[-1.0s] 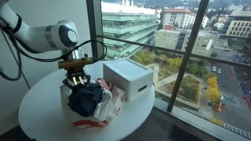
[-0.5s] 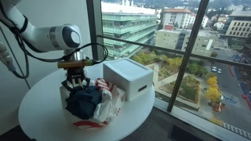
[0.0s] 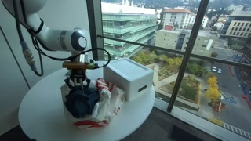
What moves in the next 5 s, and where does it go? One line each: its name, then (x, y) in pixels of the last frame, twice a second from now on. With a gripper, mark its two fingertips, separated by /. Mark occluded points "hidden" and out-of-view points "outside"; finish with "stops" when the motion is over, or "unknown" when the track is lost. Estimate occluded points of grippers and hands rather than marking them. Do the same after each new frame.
dark blue cloth: (82, 102) (85, 104) (86, 106) (86, 106) (89, 103) (91, 99) (93, 98) stops
white and red plastic bag: (93, 105) (93, 105) (94, 105) (94, 104) (96, 102) (97, 100) stops
gripper: (79, 97)/(77, 97) (92, 99)/(90, 99) (91, 101)/(89, 101) (91, 105)/(89, 105) (97, 99)/(96, 99) (104, 93)/(95, 95) (108, 80)/(95, 81) (98, 80)/(84, 77) (82, 84)/(68, 77) (82, 87)/(67, 82) (83, 85)/(68, 82)

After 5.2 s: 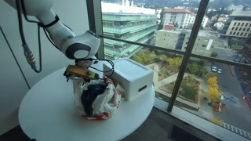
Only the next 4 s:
dark blue cloth: (93, 98) (92, 98) (91, 97) (89, 92) (86, 85) (83, 80) (81, 81) (78, 81) (75, 82)
white and red plastic bag: (98, 98) (98, 98) (98, 98) (95, 94) (90, 85) (85, 79) (83, 82) (81, 82) (79, 81)
gripper: (82, 85)/(68, 82) (79, 87)/(72, 84) (75, 81)/(74, 80) (77, 68)/(76, 67) (76, 45)/(76, 45) (77, 50)/(76, 49) (72, 63)/(72, 62) (68, 68)/(63, 64) (83, 65)/(68, 61)

